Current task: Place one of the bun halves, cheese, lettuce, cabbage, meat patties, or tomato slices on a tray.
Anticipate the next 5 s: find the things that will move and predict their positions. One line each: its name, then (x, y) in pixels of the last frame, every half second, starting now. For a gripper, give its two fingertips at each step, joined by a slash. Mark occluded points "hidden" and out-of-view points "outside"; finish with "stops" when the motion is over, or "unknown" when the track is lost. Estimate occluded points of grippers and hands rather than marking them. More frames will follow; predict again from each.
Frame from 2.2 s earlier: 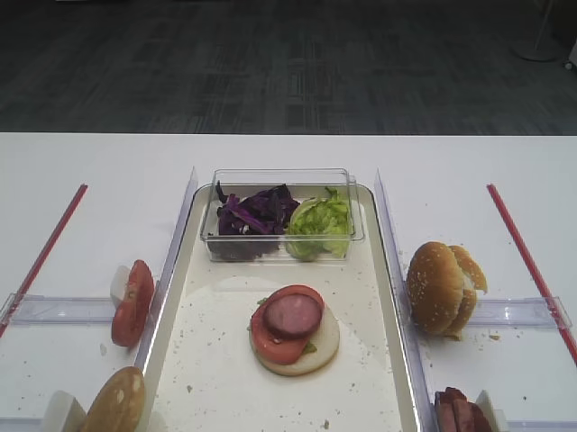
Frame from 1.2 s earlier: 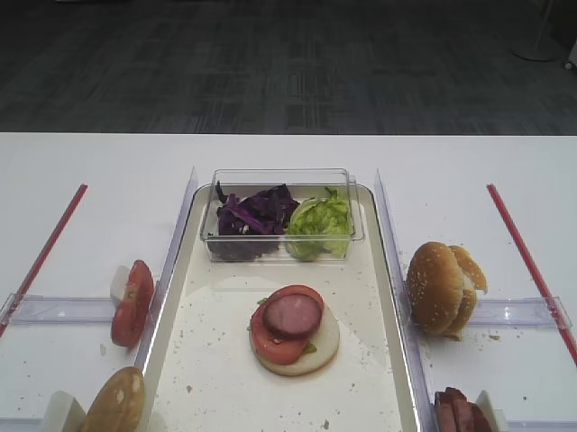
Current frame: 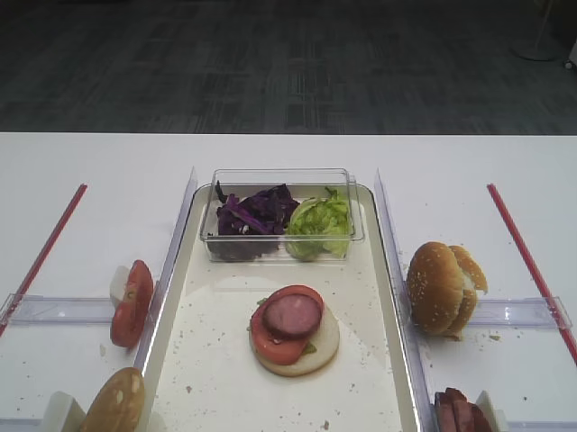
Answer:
robot's left gripper: outside outside outside/(34, 222) (46, 184)/(81, 184) (173, 188)/(203, 195) (228, 203)/(257, 215) (231, 214)/(259, 225) (238, 208)/(266, 219) (239, 212)/(263, 221) (238, 228)/(262, 237) (243, 218)/(264, 226)

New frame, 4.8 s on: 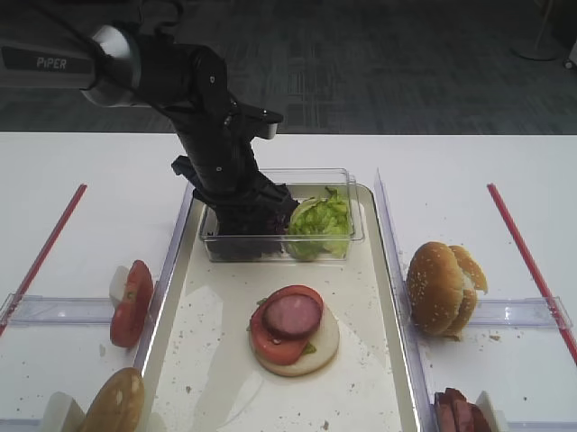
purple cabbage strip: hidden hidden (252, 214) (251, 188) (250, 162) (235, 182) (224, 202) (222, 223) (219, 243) (283, 294) (318, 336)
robot's left gripper: (240, 224)/(262, 232) (247, 221)/(258, 225) (253, 218)/(254, 218) (252, 184)/(253, 184) (243, 146)/(243, 146) (231, 161)/(231, 161) (219, 175)/(219, 175) (215, 193)/(215, 193) (199, 217)/(199, 217) (283, 274)/(283, 274) (311, 299)/(311, 299)

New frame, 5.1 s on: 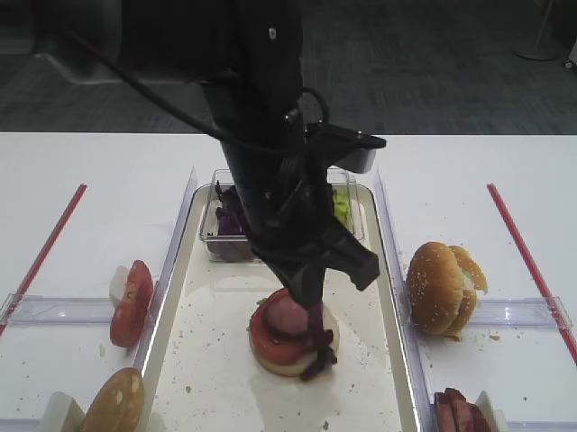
robot's left gripper: (310, 303)/(310, 303) (284, 279)/(284, 279) (281, 296)/(282, 297) (258, 284)/(282, 299) (252, 280)/(281, 298) (265, 217)/(298, 233) (215, 191)/(247, 205) (64, 151)/(99, 157) (5, 148)/(43, 151) (6, 164)/(45, 166) outside

